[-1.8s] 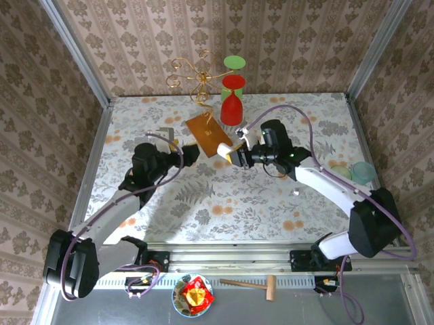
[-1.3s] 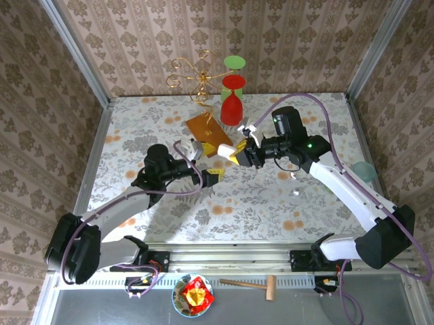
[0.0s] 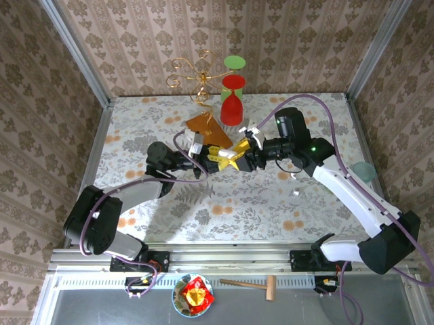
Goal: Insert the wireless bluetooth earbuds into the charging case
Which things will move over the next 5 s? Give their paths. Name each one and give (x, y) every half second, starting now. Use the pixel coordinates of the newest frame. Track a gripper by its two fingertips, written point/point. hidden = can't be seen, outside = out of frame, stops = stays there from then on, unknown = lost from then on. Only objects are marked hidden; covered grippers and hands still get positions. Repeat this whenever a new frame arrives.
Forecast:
white charging case: (228, 154) (227, 154) (224, 157) stops
robot's left gripper: (229, 156)/(229, 160) (227, 158)/(227, 163) (223, 158)/(224, 163) (223, 161)/(224, 165) stops
robot's right gripper: (231, 160)/(234, 151) (235, 147)/(242, 138) (259, 136)/(274, 133) (284, 164)/(300, 167) (283, 170)/(297, 173) (279, 176)/(291, 179) (288, 166)/(299, 171) (289, 167)/(297, 169) (289, 172)/(295, 174) (290, 171)/(293, 172) (281, 159)/(283, 158)

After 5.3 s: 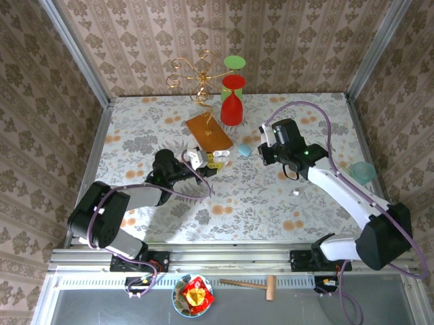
robot's left gripper: (221, 159)/(222, 163) (222, 156)/(223, 160) (223, 157)/(224, 161) (222, 156)/(224, 159) (222, 154)/(224, 157) (221, 153)/(223, 157) (221, 151)/(223, 154) (222, 153)/(223, 157) stops
robot's right gripper: (262, 148)/(264, 148) (231, 146)/(233, 145) (219, 151)/(220, 149) (217, 150)/(219, 148) (218, 150)/(220, 148) (216, 153)/(222, 147) (240, 138)/(255, 133) (297, 168)/(310, 174) (294, 190)/(302, 194) (293, 191)/(297, 192) (292, 183)/(295, 184)

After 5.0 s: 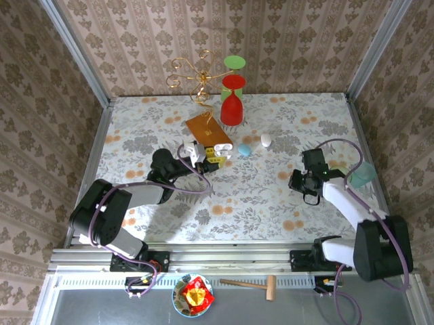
white charging case: (223, 150) (224, 150) (227, 151) (227, 151) (227, 150) (227, 151) (227, 151) (225, 156) (225, 158) (223, 159) (225, 161)
white earbud: hidden hidden (235, 148) (230, 149) (229, 151) (230, 152) (231, 153) (229, 159) hidden hidden hidden
robot's left gripper: (223, 153)/(225, 157) (224, 153)/(225, 157) (227, 154)/(228, 158) (228, 155)/(229, 159) (228, 153)/(229, 157) (228, 153)/(229, 157) (228, 153)/(229, 157) (226, 157)/(227, 162) (225, 156)/(226, 160) (224, 158)/(225, 163) (226, 162)/(226, 166)
robot's right gripper: (292, 183)/(296, 184) (265, 158)/(269, 157) (237, 145)/(240, 143) (231, 147)/(234, 144) (232, 149)/(234, 146) (229, 152)/(234, 147) (230, 142)/(244, 134) (225, 145)/(240, 140) (229, 155)/(242, 146) (231, 167)/(236, 156) (229, 167)/(231, 163)

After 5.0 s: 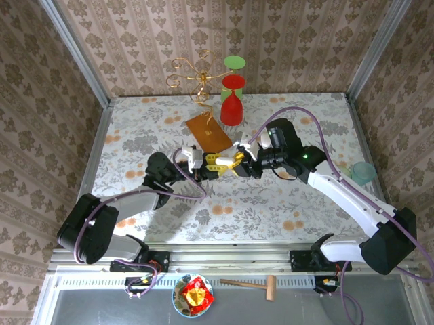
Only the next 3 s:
white charging case: (225, 161) (226, 162) (247, 157) (248, 166) (249, 175) stops
robot's left gripper: (226, 162)/(226, 166) (224, 155)/(227, 170) (216, 156)/(224, 179) (207, 160)/(217, 184) (202, 160)/(214, 183) (151, 154)/(175, 163) (130, 158)/(154, 160)
robot's right gripper: (230, 167)/(231, 163) (231, 166)/(233, 163) (250, 162)/(253, 161) (249, 176)/(252, 177) (249, 175)/(258, 179) (266, 145)/(289, 143) (290, 151)/(314, 151)

